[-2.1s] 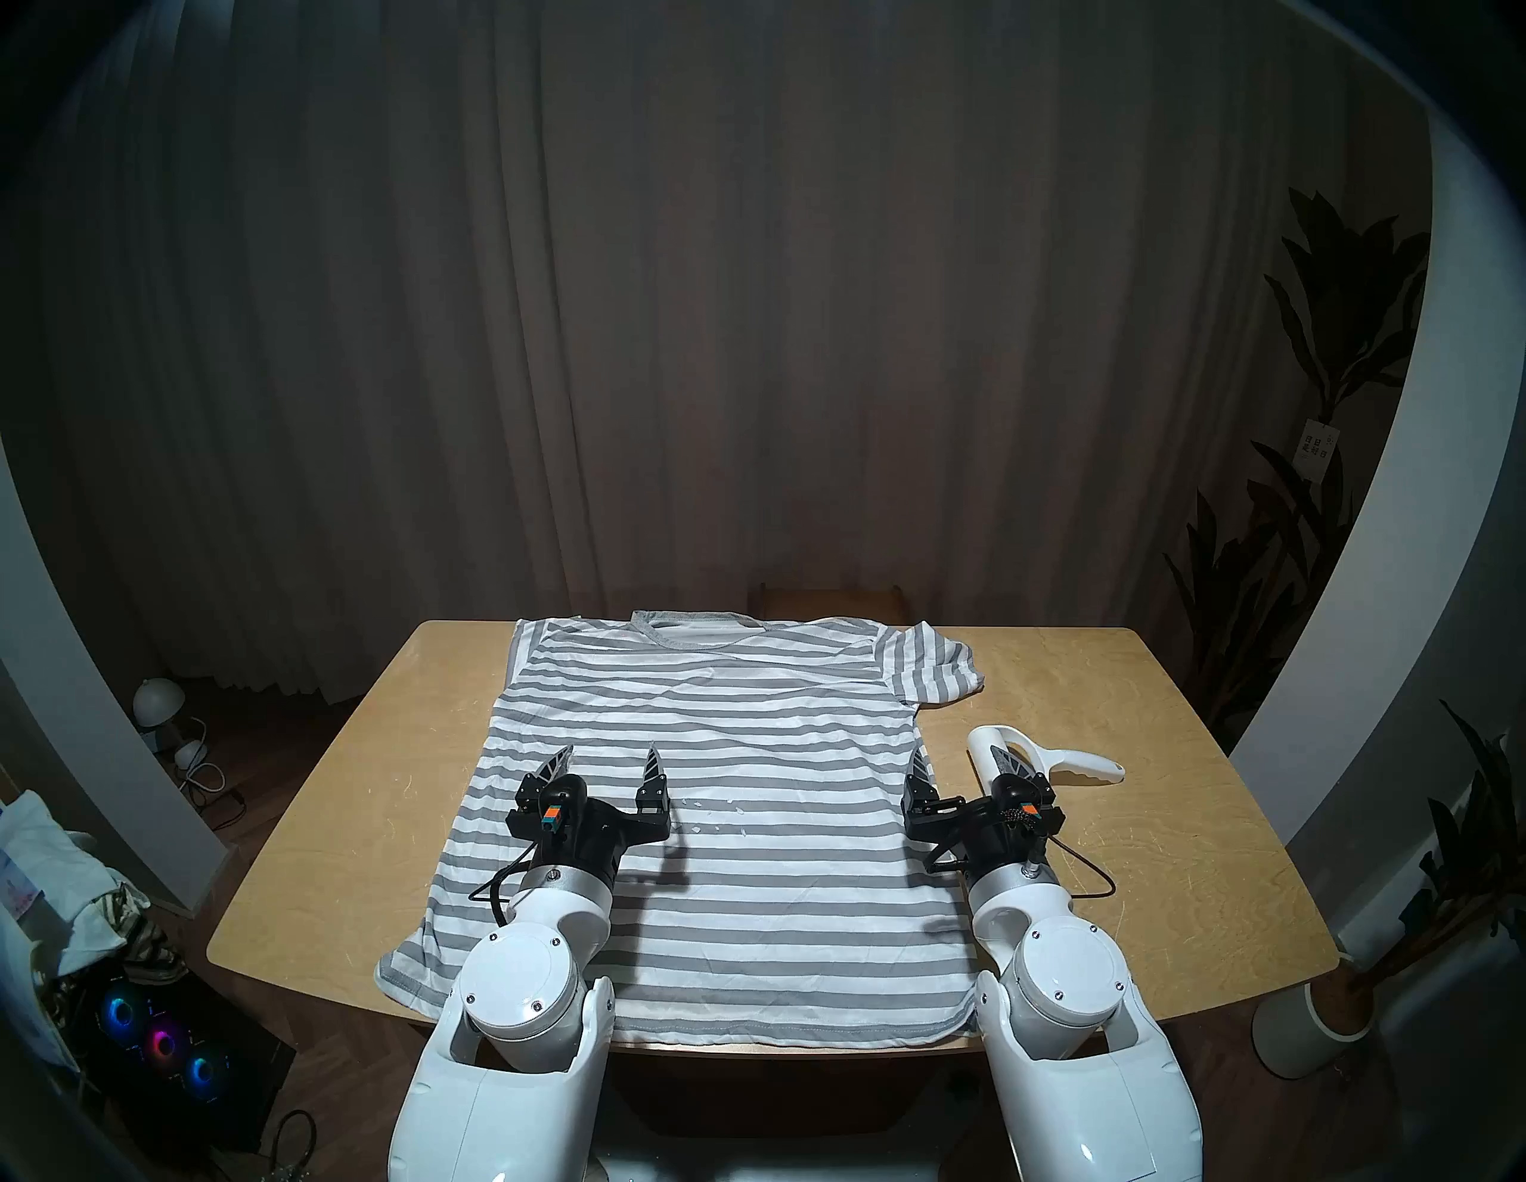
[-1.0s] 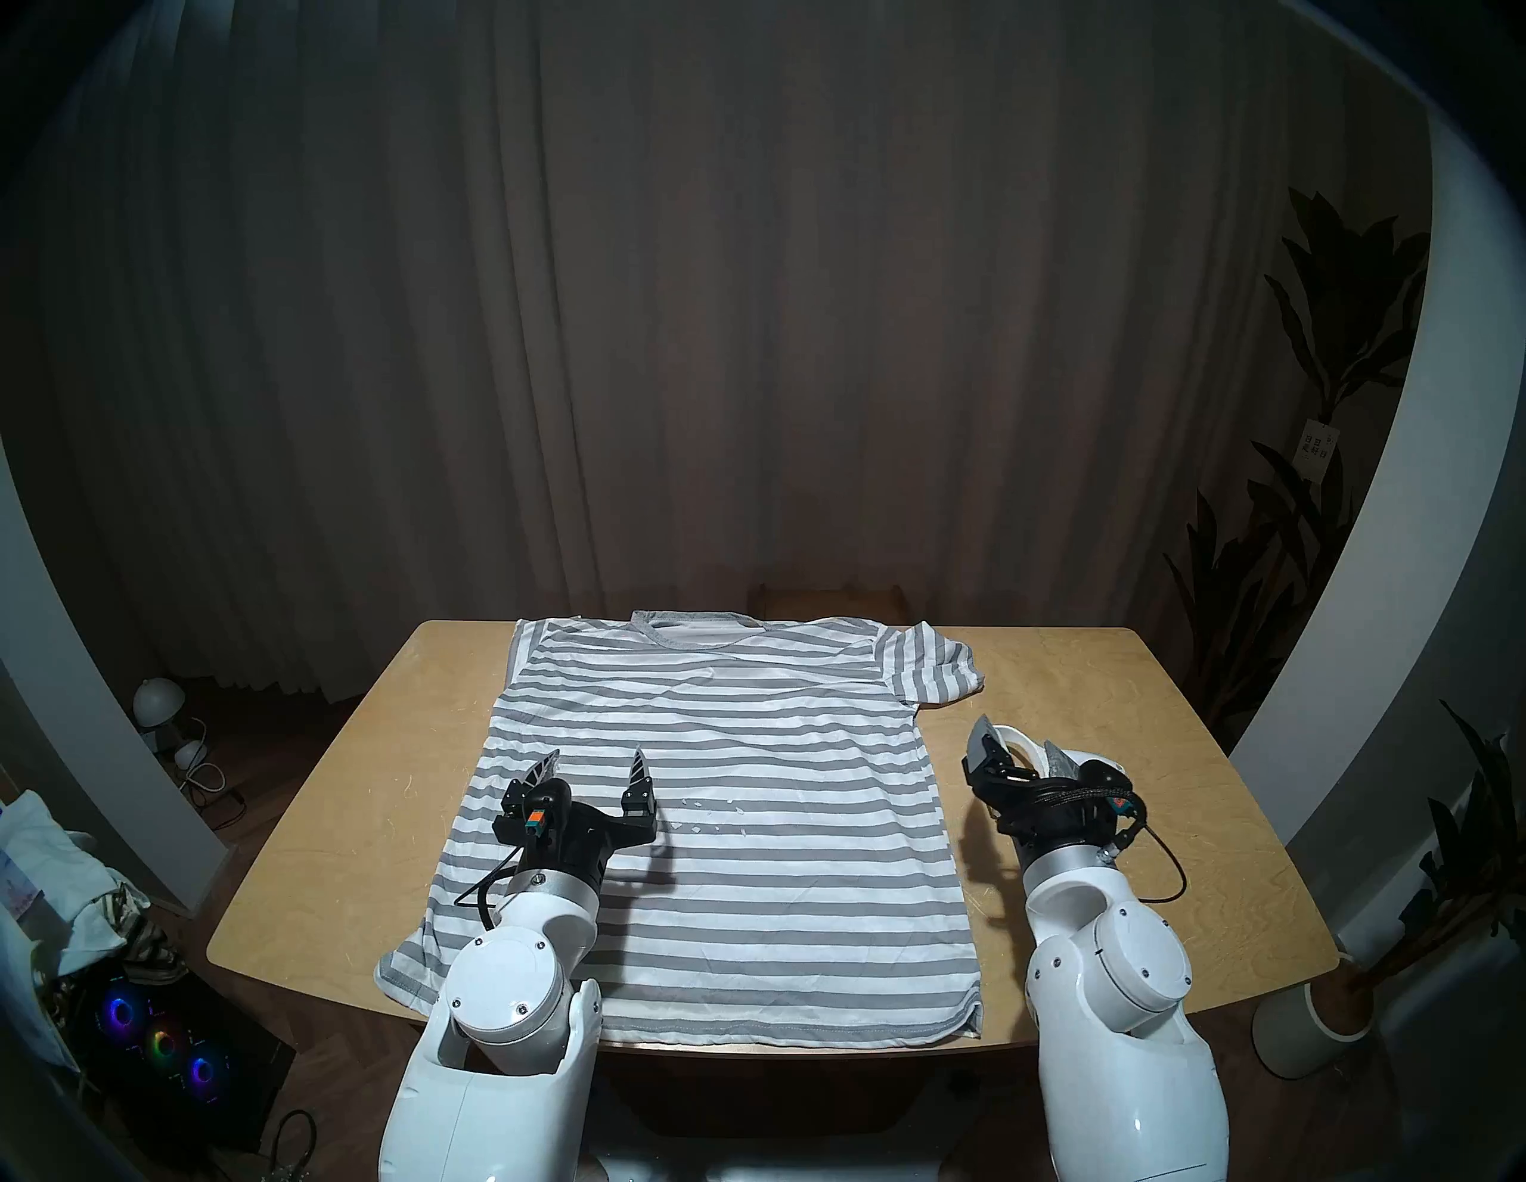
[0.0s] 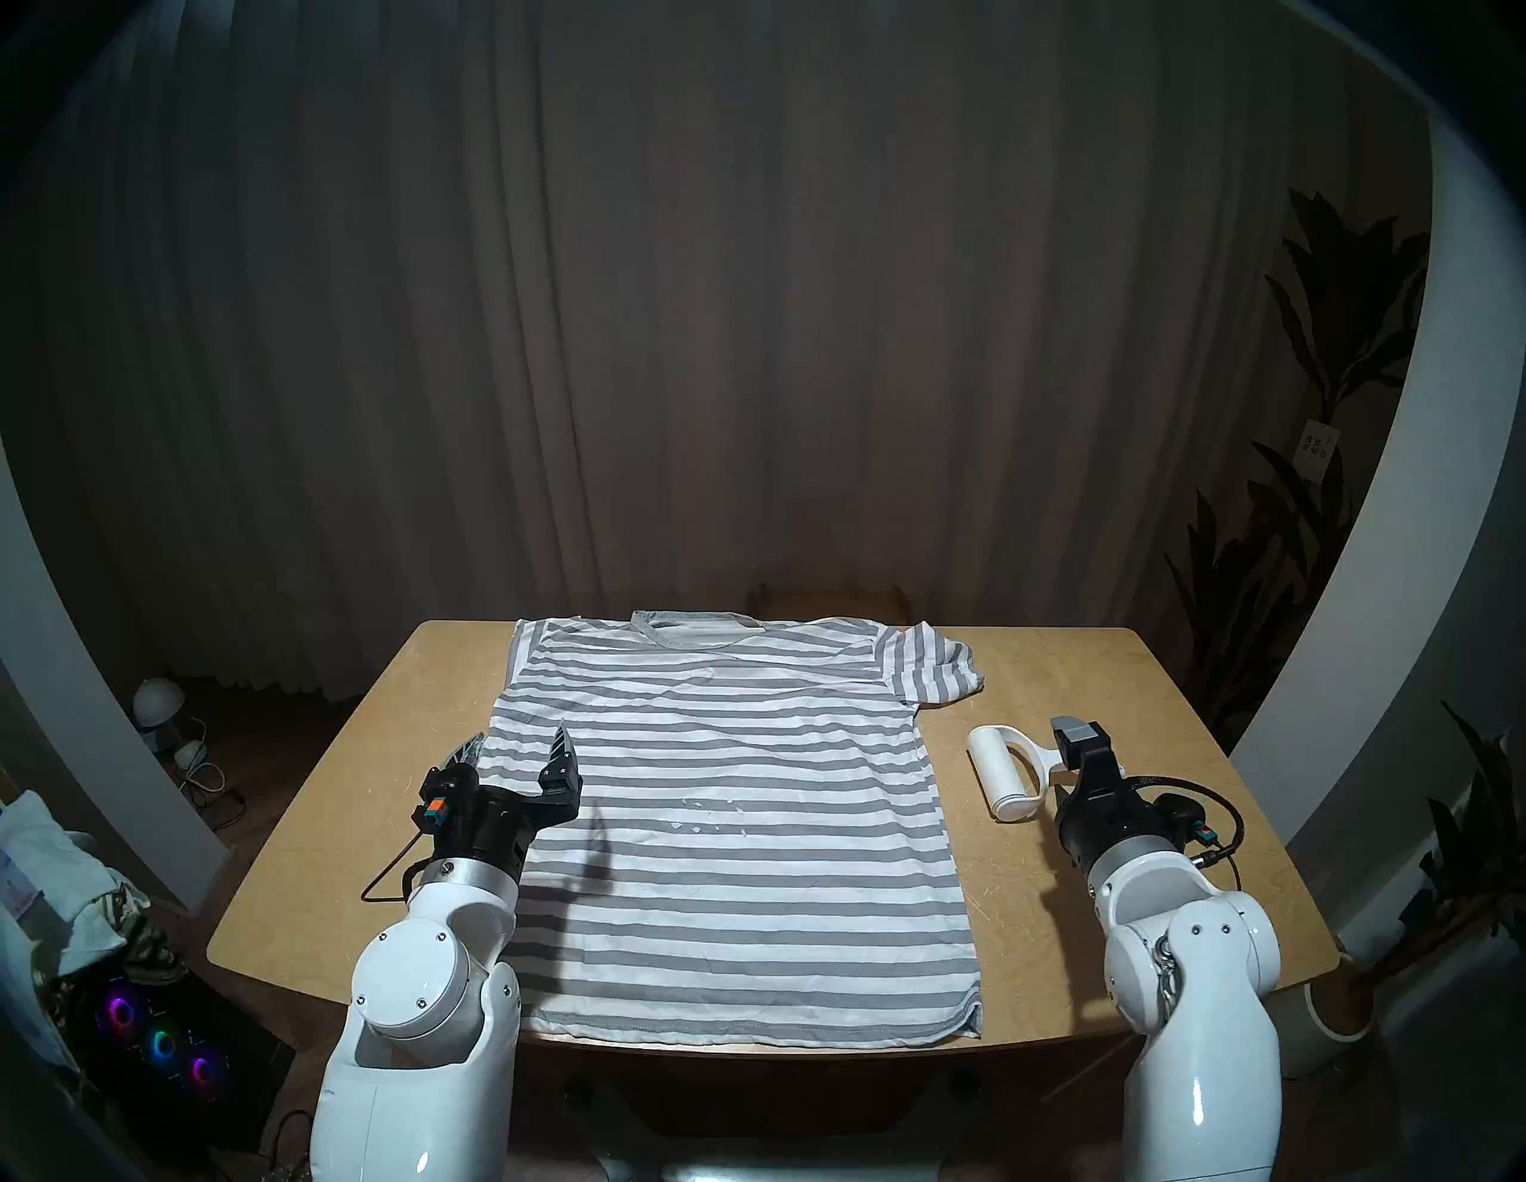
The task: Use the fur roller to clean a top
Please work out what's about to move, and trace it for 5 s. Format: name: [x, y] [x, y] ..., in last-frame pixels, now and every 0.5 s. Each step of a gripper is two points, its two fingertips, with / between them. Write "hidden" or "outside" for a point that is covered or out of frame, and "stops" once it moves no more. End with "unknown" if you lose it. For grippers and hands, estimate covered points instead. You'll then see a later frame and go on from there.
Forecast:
robot's left gripper: [487, 736]/[560, 727] [461, 755]/[537, 764] [441, 745]/[510, 775] [435, 746]/[499, 781] [447, 762]/[513, 787] [445, 761]/[510, 787] [444, 755]/[507, 782] [454, 771]/[517, 800] [436, 779]/[503, 803] [416, 732]/[490, 744] [446, 726]/[516, 744]
robot's right gripper: [1055, 784]/[1052, 721] [1054, 811]/[1072, 743] [1047, 820]/[1066, 751] [1041, 820]/[1061, 751] [1037, 833]/[1058, 763] [1037, 828]/[1059, 759] [1045, 820]/[1070, 756] [1067, 798]/[1094, 735] stops

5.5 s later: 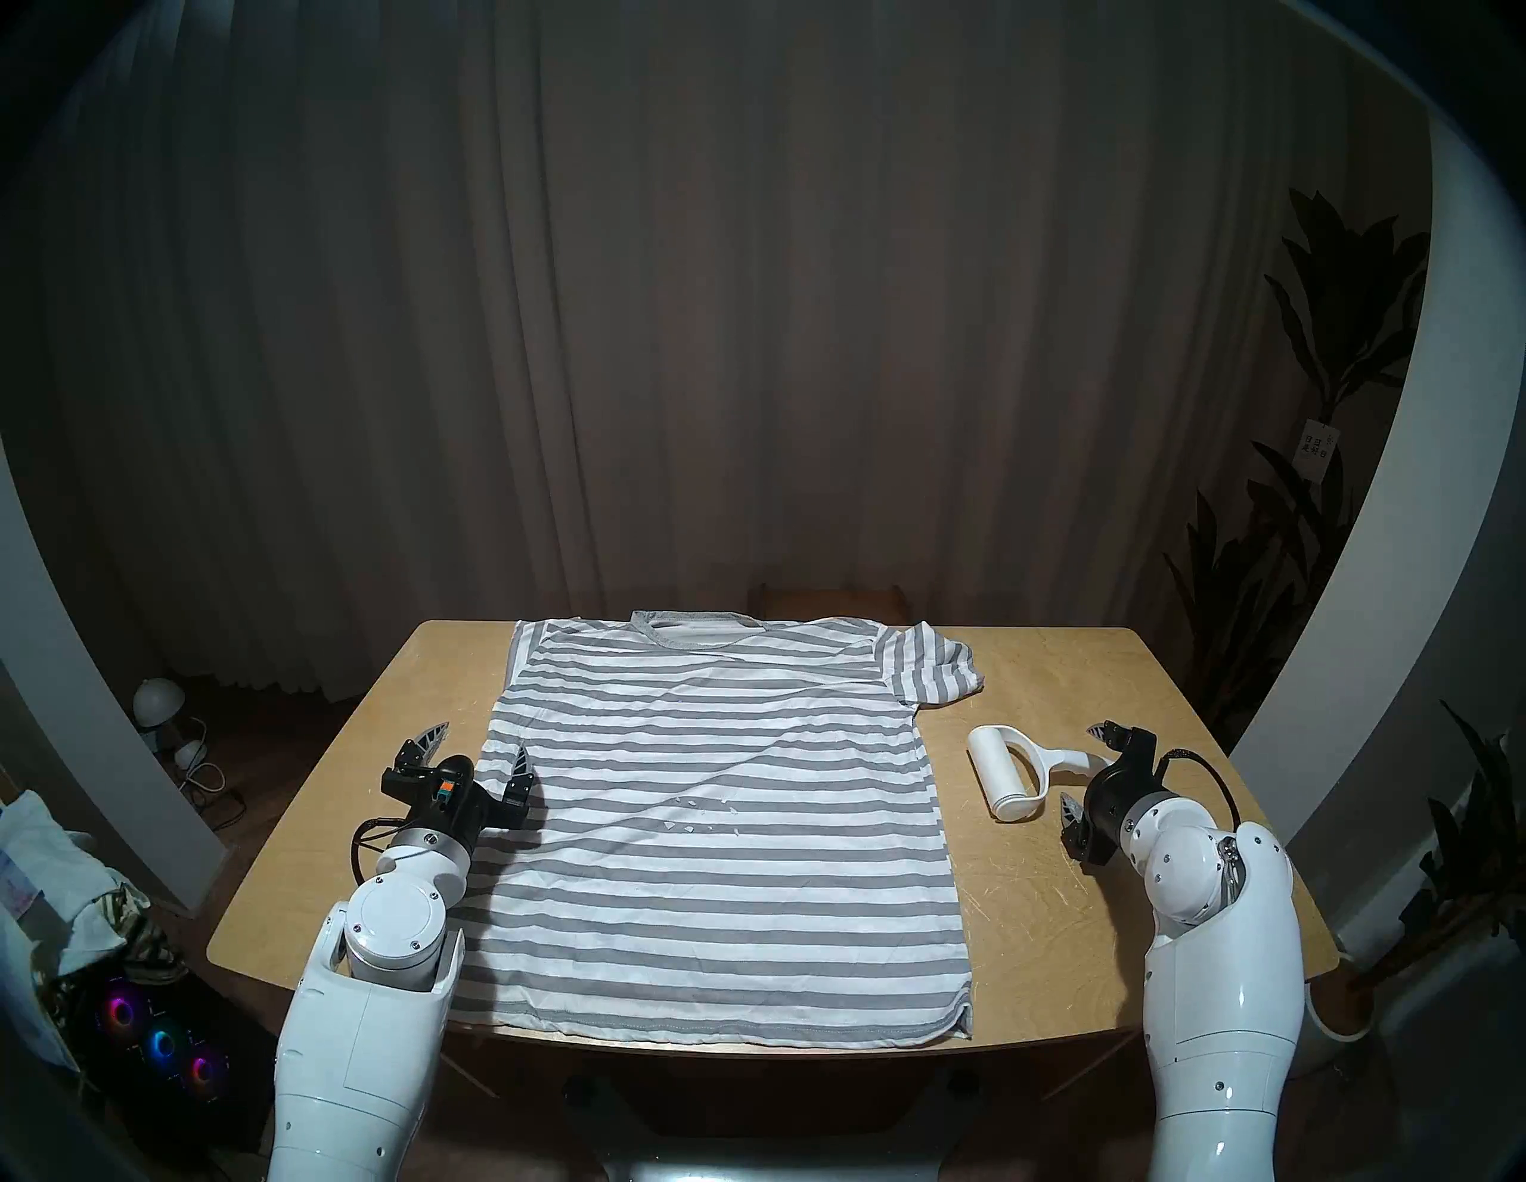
white lint roller: [1025, 770] [1026, 769] [1027, 768] [1031, 766] [1035, 765] [997, 682] [887, 701] [795, 751] [762, 764] [765, 775] [744, 763]
robot's left gripper: [452, 727]/[518, 747] [453, 729]/[517, 751] [446, 731]/[510, 754] [444, 741]/[509, 762] [445, 741]/[509, 762] [445, 740]/[510, 760] [444, 739]/[510, 757] [431, 722]/[501, 742] [420, 726]/[489, 751] [424, 740]/[490, 768] [430, 727]/[495, 757]
robot's right gripper: [1061, 792]/[1085, 732] [1057, 778]/[1082, 723] [1055, 765]/[1077, 712] [1061, 750]/[1067, 732] [1071, 753]/[1074, 746] [1035, 657]/[1039, 650] [923, 653]/[926, 645] [836, 700]/[839, 692] [800, 709]/[802, 701] [823, 734]/[824, 727] [801, 710]/[802, 702]

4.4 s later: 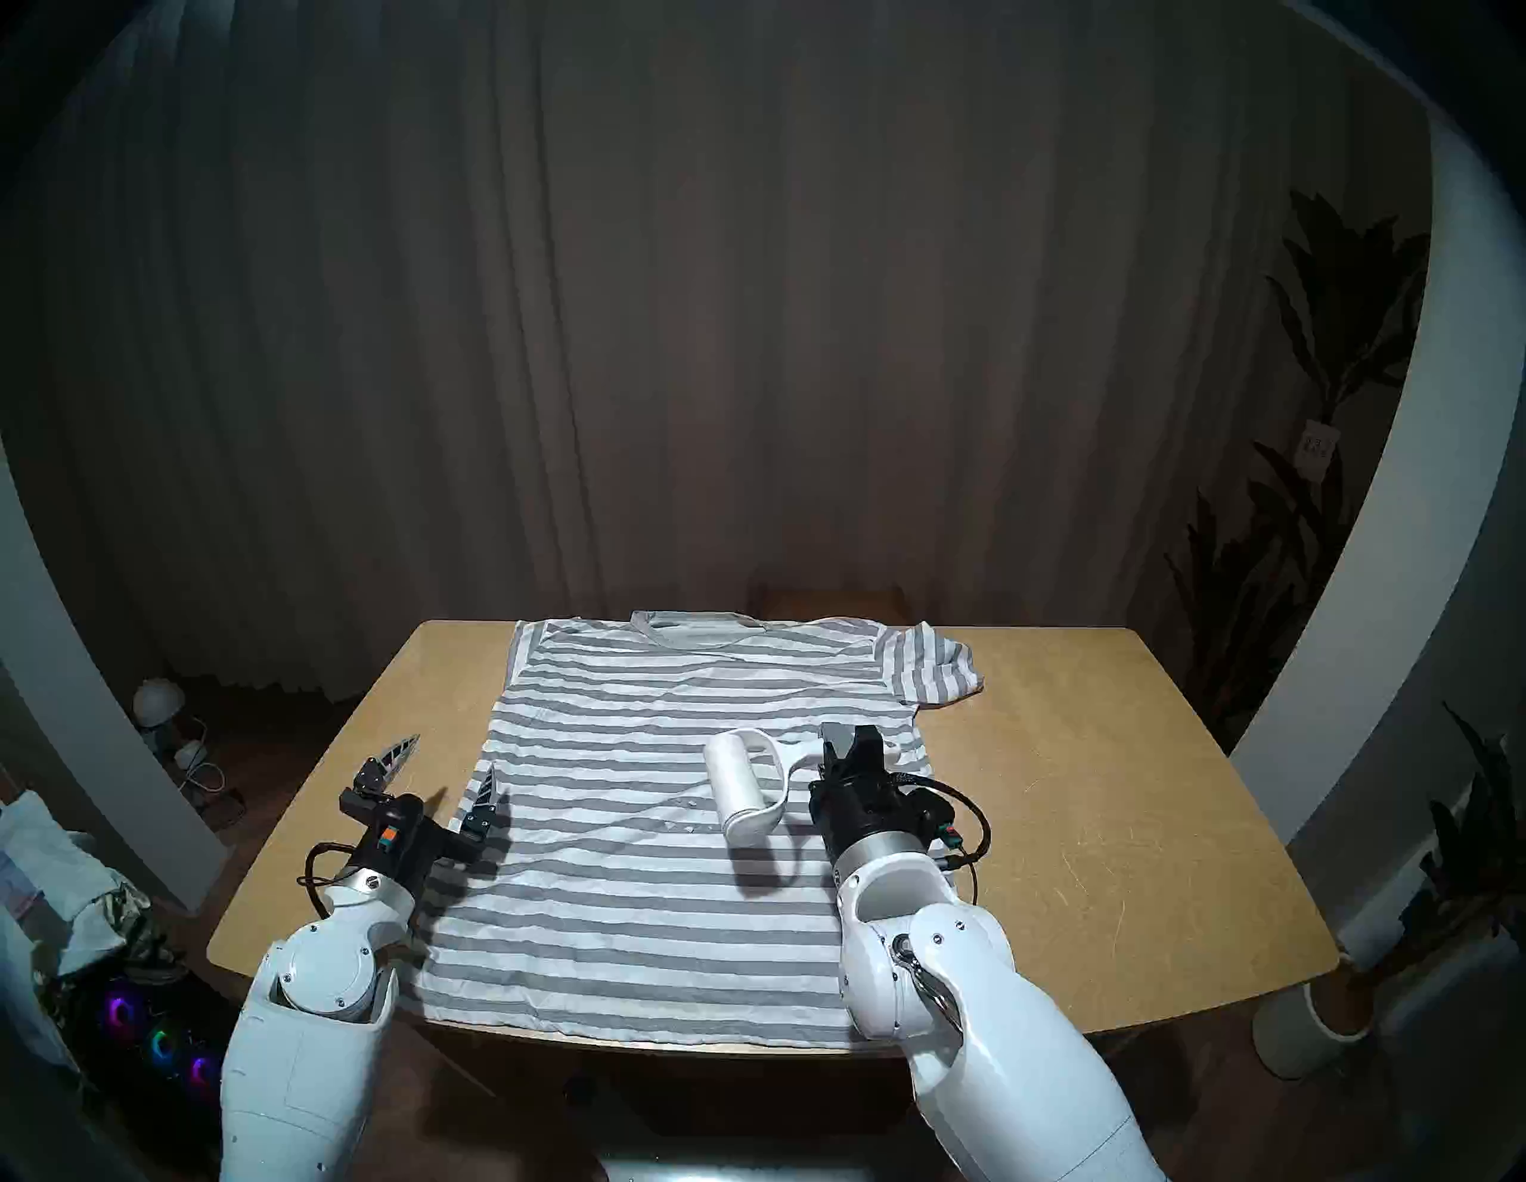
white lint roller: [768, 777] [750, 766] [723, 757] [699, 777] [683, 781] [668, 785] [653, 789] [663, 796] stops
robot's left gripper: [422, 739]/[489, 766] [431, 727]/[495, 757] [431, 732]/[494, 764] [448, 723]/[511, 755] [446, 723]/[508, 756] [446, 723]/[506, 759] [451, 724]/[510, 762] [460, 728]/[517, 770] [465, 730]/[519, 774] [474, 735]/[523, 779] [466, 725]/[515, 765]
robot's right gripper: [820, 729]/[822, 721] [805, 715]/[807, 707] [781, 711]/[783, 704] [759, 735]/[759, 727] [721, 726]/[720, 719] [704, 729]/[702, 722] [700, 734]/[698, 728] [709, 739]/[707, 733] stops

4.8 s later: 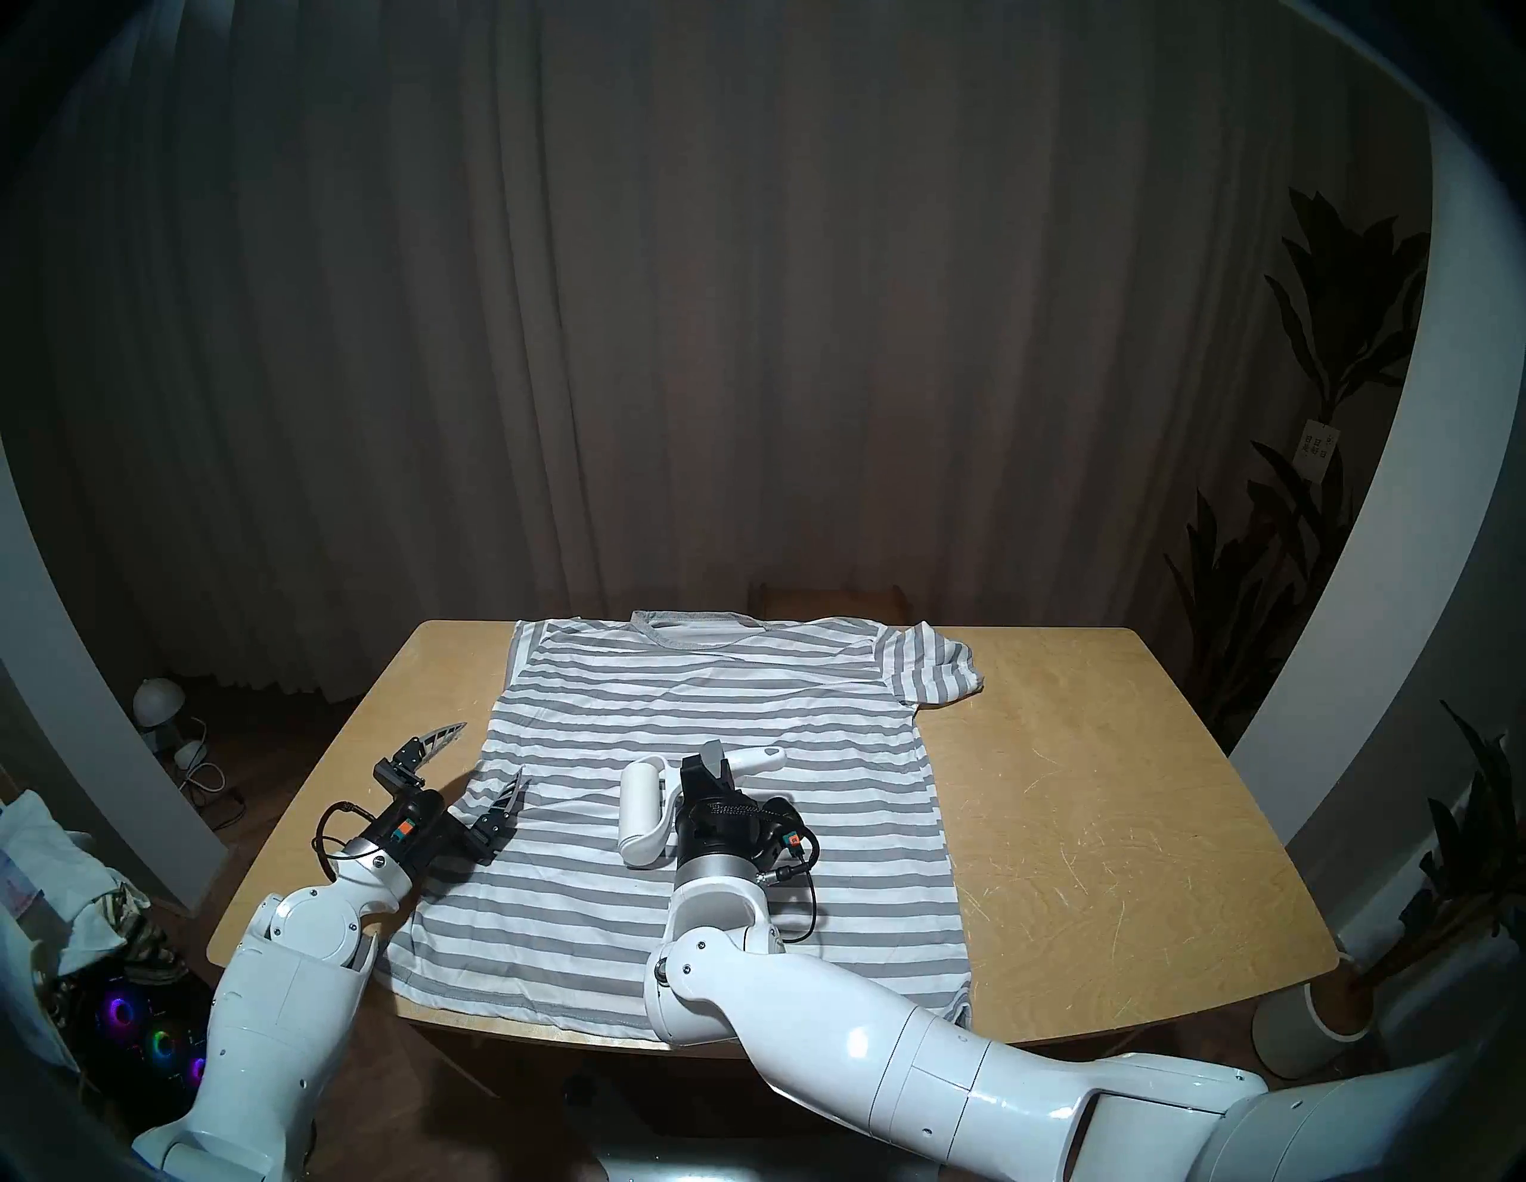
white lint roller: [668, 801] [675, 799] [687, 796] [708, 793] [734, 791] [760, 793] [788, 795] [832, 796] [880, 798] [941, 796] [1038, 800]
grey and white striped T-shirt: [703, 829] [705, 828] [707, 825] [709, 821] [712, 818] [715, 814] [719, 811] [728, 808] stops
robot's right gripper: [715, 743]/[713, 737] [726, 748]/[723, 742] [738, 747]/[736, 741] [763, 743]/[760, 737] [788, 744]/[786, 738] [815, 746]/[813, 740] [846, 749]/[845, 743] [883, 751]/[881, 744] [940, 748]/[939, 742] [991, 749]/[990, 743] [1101, 760]/[1100, 753]

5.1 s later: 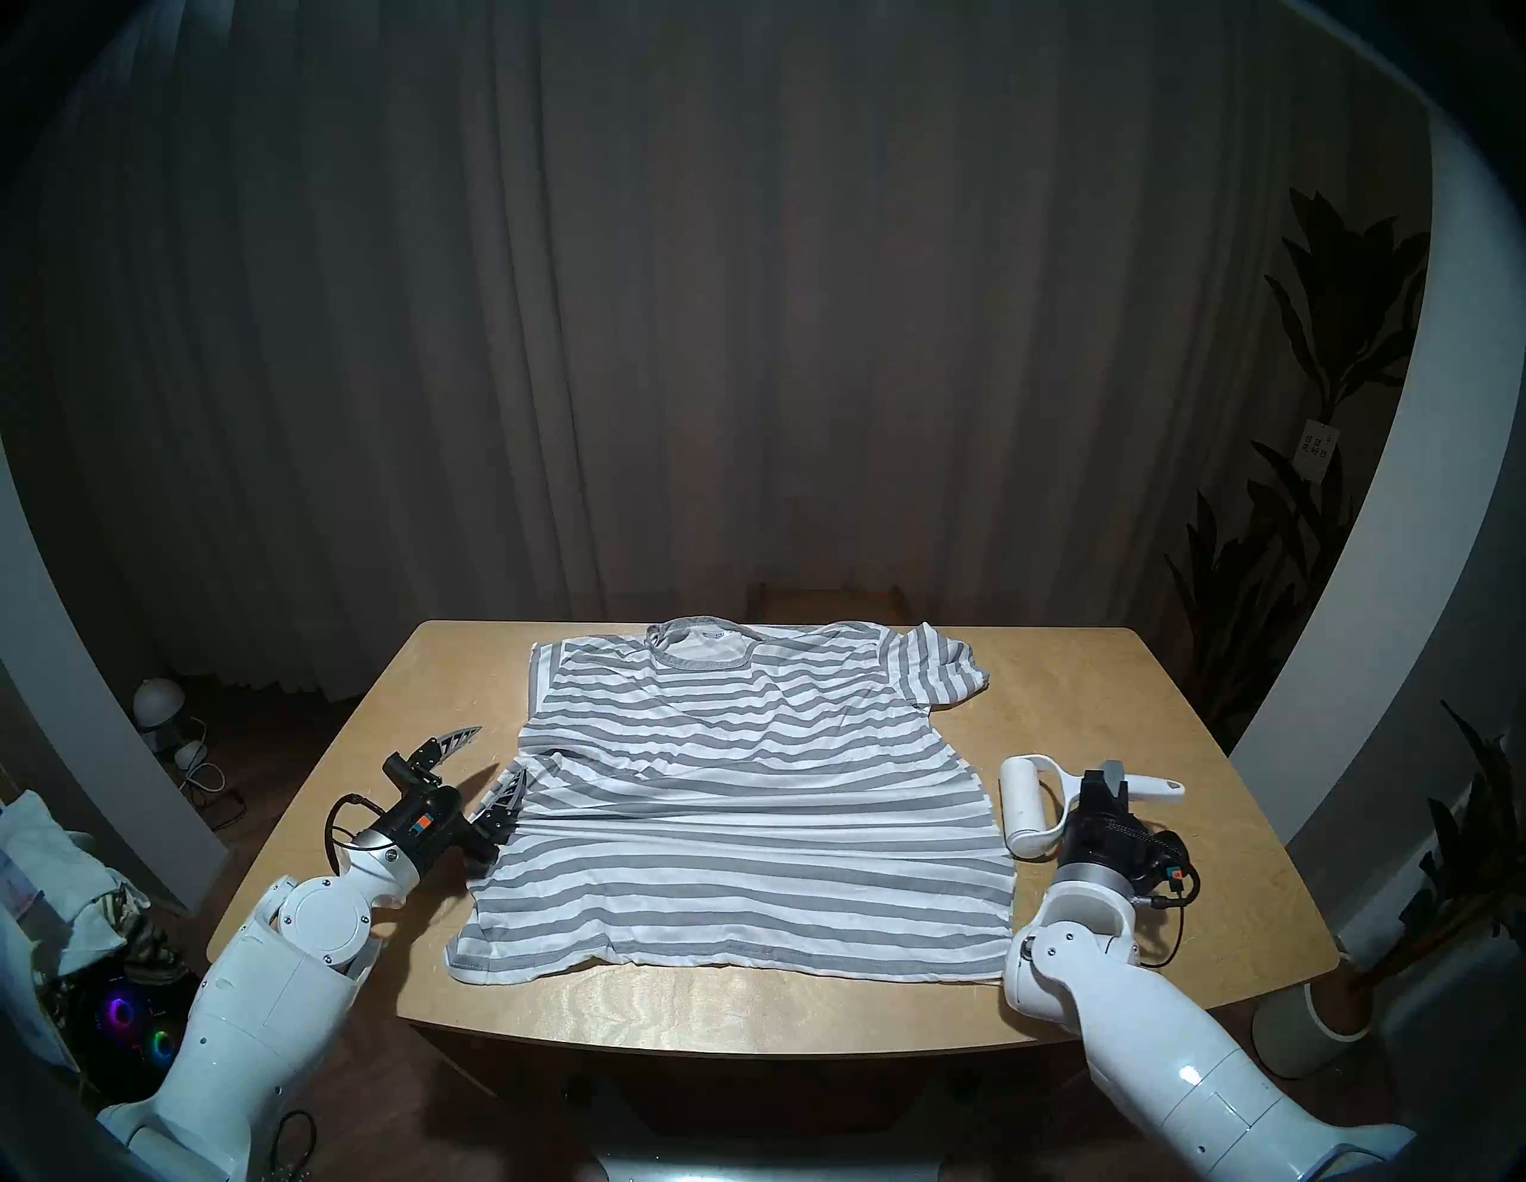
white lint roller: [1059, 801] [1103, 784] [1147, 767] [1121, 758] [1109, 732] [1099, 759] [1091, 778] [1093, 757] stops
robot's left gripper: [482, 734]/[520, 772] [473, 740]/[517, 775] [438, 673]/[507, 703] [375, 619]/[456, 627] [383, 667]/[457, 656] [406, 703]/[471, 683] [429, 720]/[491, 700] [441, 730]/[502, 710] [446, 739]/[506, 719] [444, 746]/[505, 726] [437, 753]/[497, 730]
robot's right gripper: [1118, 763]/[1117, 757] [1210, 745]/[1210, 738] [1206, 737]/[1208, 729] [1172, 730]/[1175, 722] [1153, 719]/[1157, 711] [1132, 731]/[1135, 723] [1116, 750]/[1118, 743] [1120, 711]/[1123, 705] [1132, 731]/[1136, 726] [1134, 722]/[1137, 716] [1129, 717]/[1131, 711]

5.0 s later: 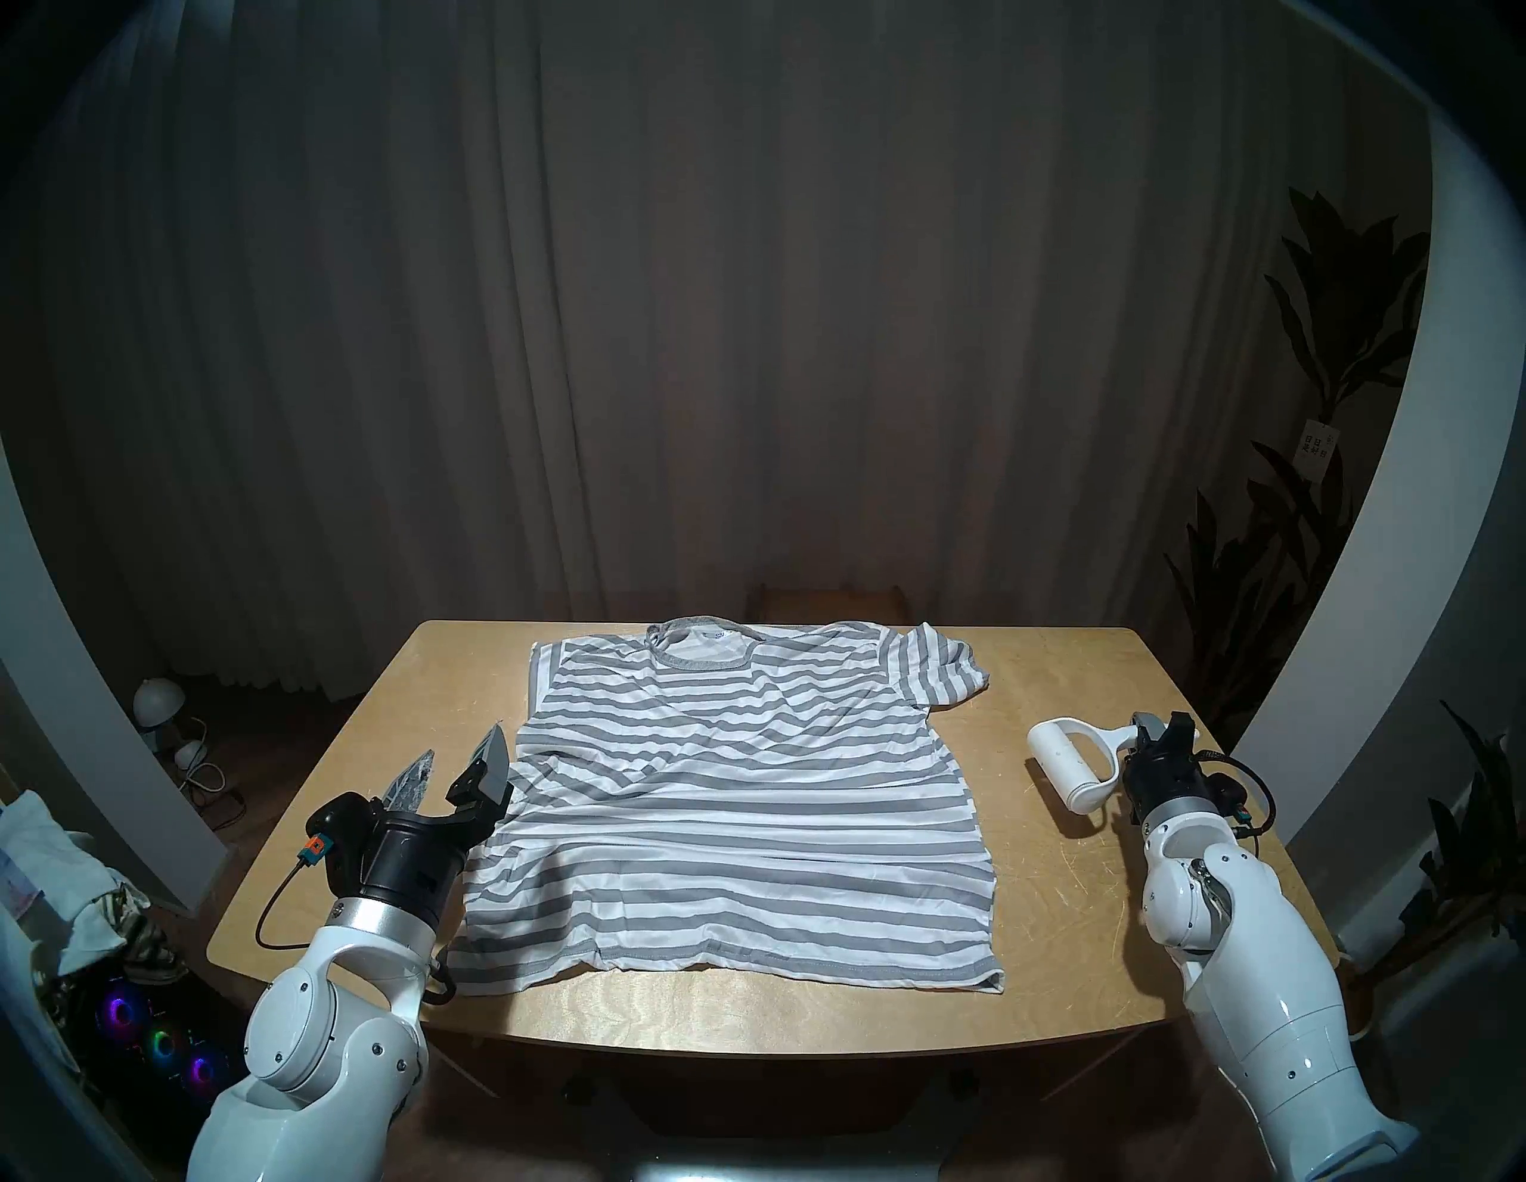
robot's left gripper: [437, 753]/[497, 730] [426, 754]/[485, 729] [422, 760]/[480, 735] [423, 757]/[482, 733] [424, 755]/[483, 732] [430, 759]/[487, 735] [454, 807]/[500, 791] [469, 894]/[504, 886] [473, 904]/[494, 904] [478, 930]/[484, 934] [437, 934]/[434, 941]
robot's right gripper: [1129, 717]/[1131, 711] [1114, 721]/[1115, 715] [1113, 718]/[1113, 712] [1119, 744]/[1119, 733] [1119, 768]/[1115, 718] [1135, 803]/[1125, 746] [1112, 843]/[1105, 779] [1068, 877]/[1058, 809] [1058, 901]/[1043, 834] [1031, 898]/[1013, 834] [1025, 894]/[1005, 832]

